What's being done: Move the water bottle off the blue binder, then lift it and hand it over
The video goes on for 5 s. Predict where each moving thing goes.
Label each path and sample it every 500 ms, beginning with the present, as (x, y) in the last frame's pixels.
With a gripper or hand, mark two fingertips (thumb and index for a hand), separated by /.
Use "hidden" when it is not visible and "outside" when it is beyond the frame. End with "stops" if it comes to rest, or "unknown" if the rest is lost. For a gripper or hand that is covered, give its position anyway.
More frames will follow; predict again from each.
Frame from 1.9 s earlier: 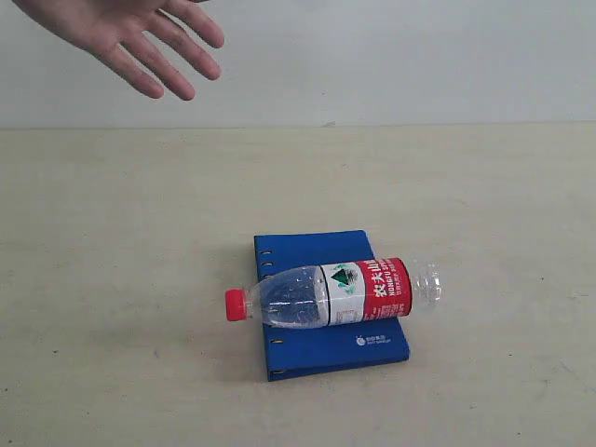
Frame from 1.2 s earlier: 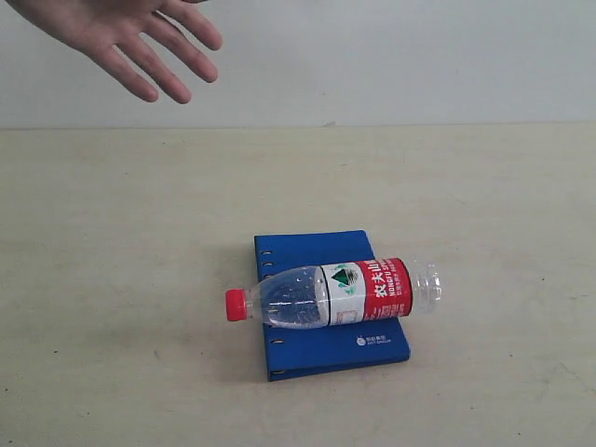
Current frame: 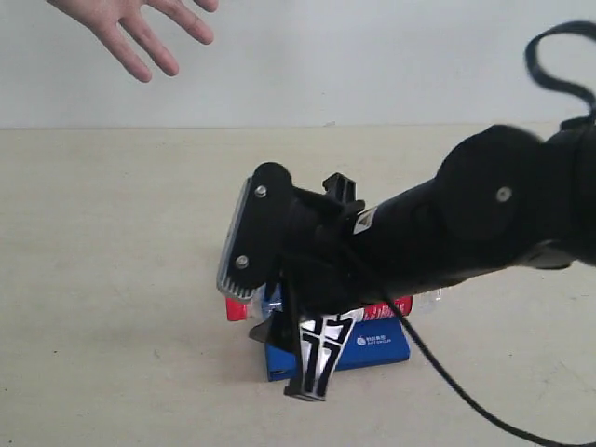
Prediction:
clear water bottle with red cap: (335, 294) hidden (335, 294) (367, 299) (403, 282) (478, 194) (559, 158) (514, 162) (513, 163) (519, 171) (525, 180)
right gripper: (251, 333)/(281, 272) (237, 352)/(255, 284) (200, 344)/(223, 284) (273, 336)/(278, 293) (318, 295)/(324, 261) (402, 157)/(430, 131) (507, 110)/(539, 95) (483, 117)/(508, 104) (483, 117)/(507, 102) (485, 118)/(511, 98) (488, 120)/(515, 95)
human hand: (193, 0)/(213, 7) (190, 0)/(210, 11) (186, 0)/(206, 14) (188, 0)/(208, 17) (188, 0)/(209, 15) (188, 0)/(207, 12) (190, 0)/(211, 11) (193, 0)/(213, 18) (193, 0)/(212, 22) stops

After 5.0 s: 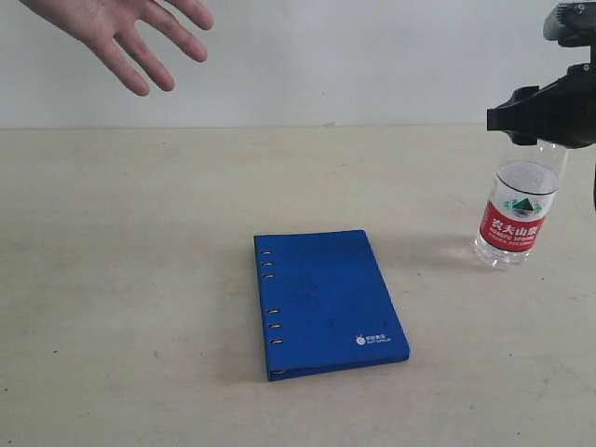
blue ring binder: (326, 305) (326, 305) (326, 305) (326, 305) (326, 305) (326, 305) (326, 305) (326, 305) (326, 305) (326, 305) (301, 313)
right gripper: (488, 120)/(515, 95) outside (358, 290)/(386, 259) (410, 294)/(418, 281) (413, 299)/(416, 289) (413, 297)/(416, 286) (385, 333)/(388, 322) (392, 351)/(394, 341) (375, 317)/(384, 294) (362, 308)/(374, 281) (332, 326)/(352, 323)
left gripper: outside outside outside outside outside outside (102, 361)/(104, 375) (159, 352)/(147, 373) (211, 289)/(188, 311) (221, 267)/(194, 288) (232, 267)/(209, 289)
human hand: (191, 0)/(210, 25) (188, 0)/(207, 20) (163, 0)/(182, 7) (166, 0)/(185, 8) (165, 0)/(185, 5) (164, 0)/(183, 9) (164, 0)/(183, 11) (173, 0)/(192, 16) (174, 0)/(192, 18) stops

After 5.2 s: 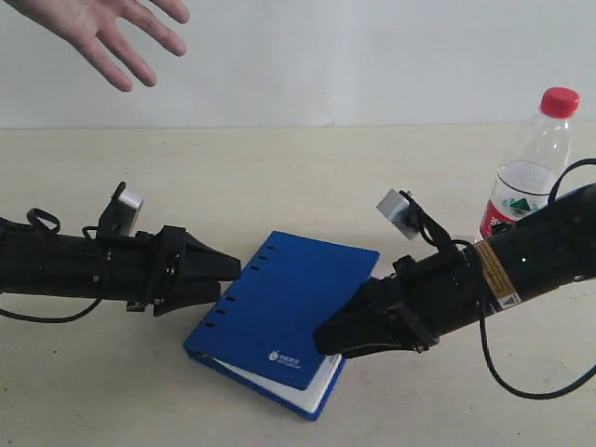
blue ring binder: (285, 319) (284, 325) (281, 323) (282, 322) (277, 320) (262, 331) (250, 358) (257, 350) (255, 316) (268, 313) (261, 302)
right gripper: (315, 338)/(340, 352) (313, 281)/(341, 302) (310, 267)/(343, 294) (320, 268)/(341, 282) (292, 262)/(326, 286) (269, 273)/(295, 289) (255, 308)/(271, 315) (255, 300)/(271, 307) (255, 256)/(271, 264) (267, 259)/(281, 267) (275, 258)/(288, 265)
left gripper: (239, 269)/(220, 292) (245, 266)/(226, 290) (243, 257)/(225, 280) (201, 258)/(178, 276) (202, 261)/(180, 275) (206, 259)/(186, 274) (208, 262)/(190, 278) (217, 261)/(199, 280) (240, 256)/(211, 276) (278, 272)/(251, 281) (268, 261)/(243, 270)
human hand: (168, 0)/(186, 20) (164, 0)/(182, 21) (160, 0)/(177, 22) (160, 0)/(177, 20) (158, 0)/(175, 25) (153, 0)/(169, 25) (150, 0)/(167, 22) (151, 0)/(168, 16) (155, 0)/(174, 10) (161, 0)/(180, 10) (160, 0)/(179, 11)

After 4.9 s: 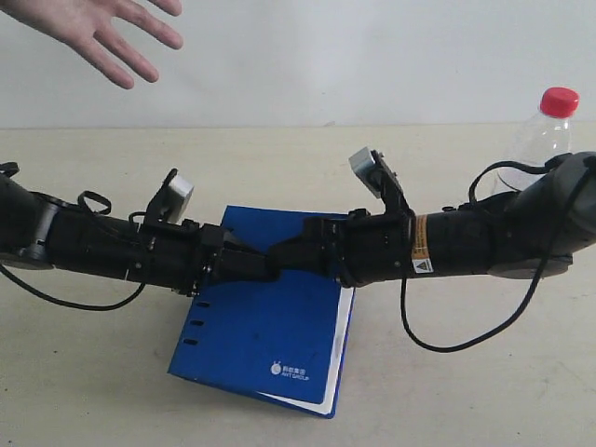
blue ring binder: (269, 310) (228, 267) (218, 261) (209, 246) (207, 249) (216, 255) (229, 266) (213, 271) (161, 236) (57, 200) (67, 162)
right gripper: (267, 255)/(282, 264) (306, 267)/(312, 272) (307, 287)/(312, 295) (280, 288)/(284, 297) (276, 251)/(288, 260) (278, 246)/(286, 259) (294, 237)/(296, 255) (305, 247)/(309, 258) (337, 165)/(341, 177) (352, 137)/(356, 150) (352, 137)/(355, 150)
left gripper: (278, 268)/(251, 277) (226, 235)/(209, 242) (221, 230)/(203, 237) (213, 217)/(196, 224) (212, 221)/(195, 227) (221, 228)/(203, 234) (232, 241)/(214, 245) (218, 246)/(200, 250) (171, 220)/(150, 228) (66, 183)/(50, 201) (71, 144)/(54, 177)
human hand: (159, 0)/(178, 12) (163, 0)/(183, 6) (167, 0)/(185, 15) (182, 0)/(200, 17) (201, 0)/(216, 26) (212, 9)/(214, 35) (208, 14)/(211, 38) (208, 15)/(210, 43) (229, 13)/(222, 66) (207, 82)/(213, 100) (145, 100)/(174, 91)

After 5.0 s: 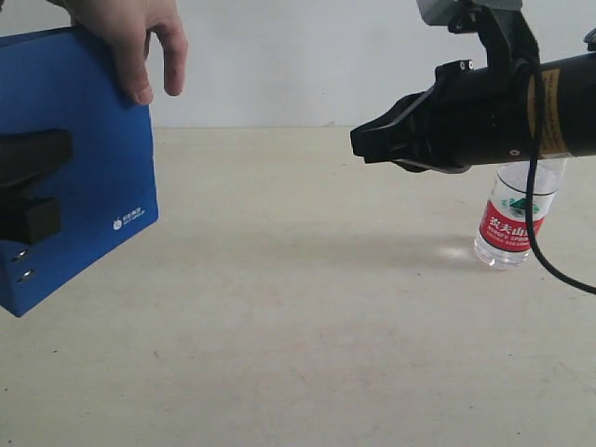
blue ring binder: (67, 162) (100, 177) (184, 101) (213, 34) (194, 12) (189, 27) (172, 40) (170, 30) (168, 21) (166, 25) (170, 26)
right gripper: (352, 137)/(355, 150) (351, 137)/(354, 150) (348, 139)/(351, 152) (338, 145)/(342, 159) (334, 147)/(337, 161) (335, 122)/(338, 138) (374, 11)/(376, 34) outside outside outside outside
left gripper: (71, 144)/(54, 177) (114, 187)/(91, 200) (101, 179)/(80, 165) outside outside outside outside outside outside outside outside
human hand: (145, 100)/(174, 91) (177, 112)/(197, 106) (183, 33)/(158, 28) outside outside outside outside outside outside outside outside

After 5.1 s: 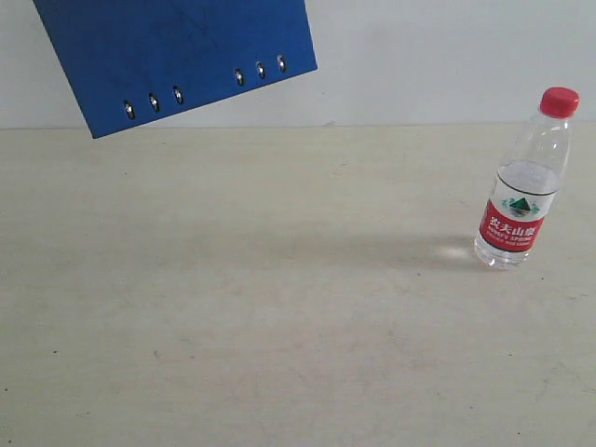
blue ring binder: (171, 26) (179, 34) (178, 50) (171, 56) (165, 61) (160, 65) (152, 75) (158, 70) (154, 66) (153, 70) (151, 75)
human hand: outside outside outside outside (127, 7)/(134, 12) (124, 9)/(132, 15) (117, 20)/(127, 24) (122, 14)/(131, 19) (118, 12)/(128, 17) (118, 17)/(128, 20) (116, 22)/(126, 25)

